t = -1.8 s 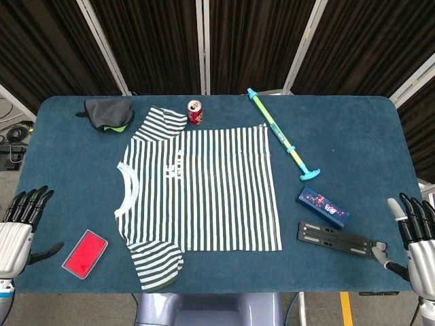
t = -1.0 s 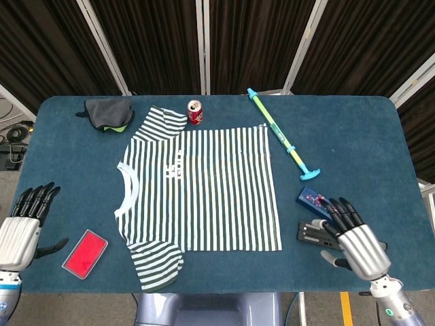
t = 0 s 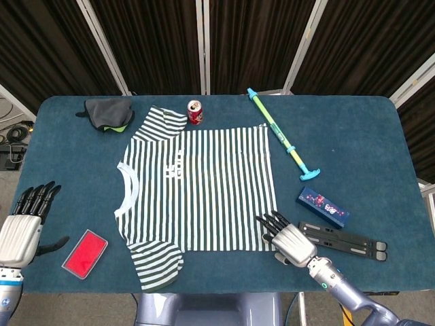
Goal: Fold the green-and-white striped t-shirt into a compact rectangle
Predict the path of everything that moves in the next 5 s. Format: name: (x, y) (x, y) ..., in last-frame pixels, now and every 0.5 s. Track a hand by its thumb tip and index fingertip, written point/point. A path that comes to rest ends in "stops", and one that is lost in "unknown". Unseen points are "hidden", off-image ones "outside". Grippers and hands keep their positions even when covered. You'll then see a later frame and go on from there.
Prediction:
left robot hand: (69, 238)/(61, 186) (69, 238)/(61, 186) (70, 238)/(62, 186) (72, 238)/(65, 187) (93, 244)/(99, 203) (112, 259)/(123, 233) (127, 274)/(139, 259) (132, 276)/(143, 262) (138, 275)/(149, 264) (142, 272)/(151, 263) (144, 270)/(151, 264)
right robot hand: (276, 255)/(264, 236) (279, 254)/(266, 236) (276, 249)/(265, 234) (272, 244)/(266, 233) (269, 241)/(265, 232) (267, 239)/(264, 231) stops

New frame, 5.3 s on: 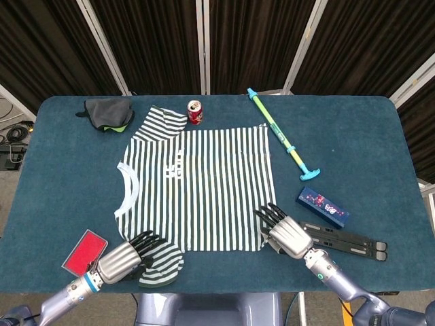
green-and-white striped t-shirt: (194, 193) (192, 200) (188, 212) (187, 222) (186, 229) (185, 236) (185, 243) (185, 247) (185, 250) stops
left robot hand: (145, 269)/(150, 265) (139, 281)/(144, 279) (129, 297)/(134, 294) (122, 309)/(128, 305) (119, 317)/(125, 314) (115, 323)/(121, 321) (111, 325)/(117, 325) (110, 325)/(116, 325) stops
right robot hand: (266, 239)/(262, 231) (262, 253)/(257, 245) (264, 267)/(258, 261) (268, 279)/(263, 273) (269, 290)/(263, 284) (268, 299)/(263, 293) (268, 311)/(264, 305) (269, 316)/(264, 310) (270, 320)/(264, 314) stops

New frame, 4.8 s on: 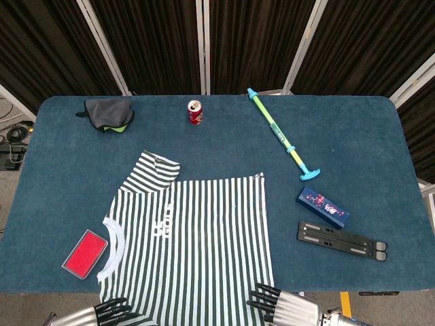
green-and-white striped t-shirt: (185, 253) (185, 249) (185, 235) (187, 224) (187, 217) (186, 213) (186, 210) stops
left robot hand: (110, 325)/(116, 325) (109, 321)/(113, 318) (110, 278)/(116, 274) (120, 231)/(125, 226) (130, 202)/(135, 197) (133, 186)/(137, 181) (132, 177)/(136, 172) (130, 170)/(134, 166) (130, 167)/(134, 162) stops
right robot hand: (270, 325)/(264, 318) (271, 314)/(265, 308) (274, 286)/(268, 278) (277, 244)/(273, 237) (272, 213)/(268, 205) (266, 196)/(262, 188) (261, 185)/(258, 177) (260, 178)/(257, 170) (260, 175)/(257, 166) (262, 187)/(248, 149) (296, 198)/(285, 154)

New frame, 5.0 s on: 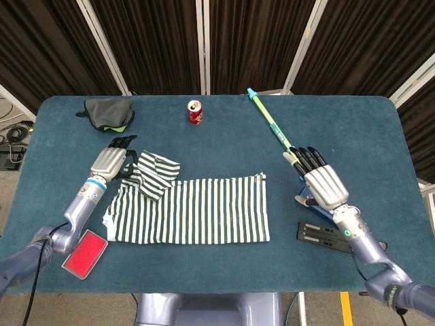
left robot hand: (132, 166)/(135, 162) (131, 176)/(130, 143) (128, 185)/(136, 148) (135, 191)/(144, 165) (145, 201)/(151, 185) (153, 203)/(158, 192) (157, 198)/(160, 191) (158, 189)/(160, 185) (161, 172)/(164, 167) (156, 165)/(162, 150) (151, 162)/(157, 144)
right robot hand: (296, 198)/(285, 154) (320, 215)/(315, 171) (328, 227)/(331, 180) (332, 230)/(338, 182) (334, 230)/(340, 182) (333, 229)/(340, 182) (334, 228)/(340, 181) (333, 229)/(339, 182) (331, 229)/(335, 183) stops

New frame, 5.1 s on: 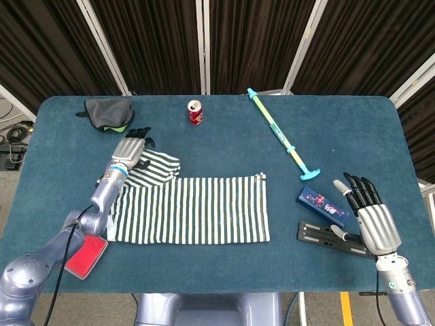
left robot hand: (150, 162)/(154, 146) (156, 164)/(161, 150) (156, 164)/(160, 153) (156, 165)/(160, 154) (154, 168)/(158, 156) (152, 170)/(155, 162) (153, 170)/(156, 162) (153, 171)/(156, 164) (145, 178)/(149, 170) (140, 189)/(145, 181) (137, 192)/(143, 185)

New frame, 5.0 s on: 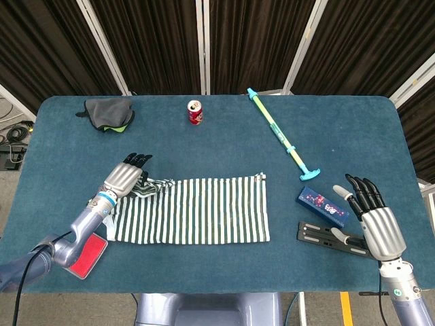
left robot hand: (137, 192)/(143, 185) (133, 198)/(148, 165) (120, 194)/(135, 164) (110, 197)/(130, 171) (112, 204)/(135, 178) (114, 205)/(136, 183) (113, 203)/(133, 182) (117, 202)/(134, 185) (124, 197)/(135, 187) (129, 193)/(136, 185) (124, 190)/(132, 183)

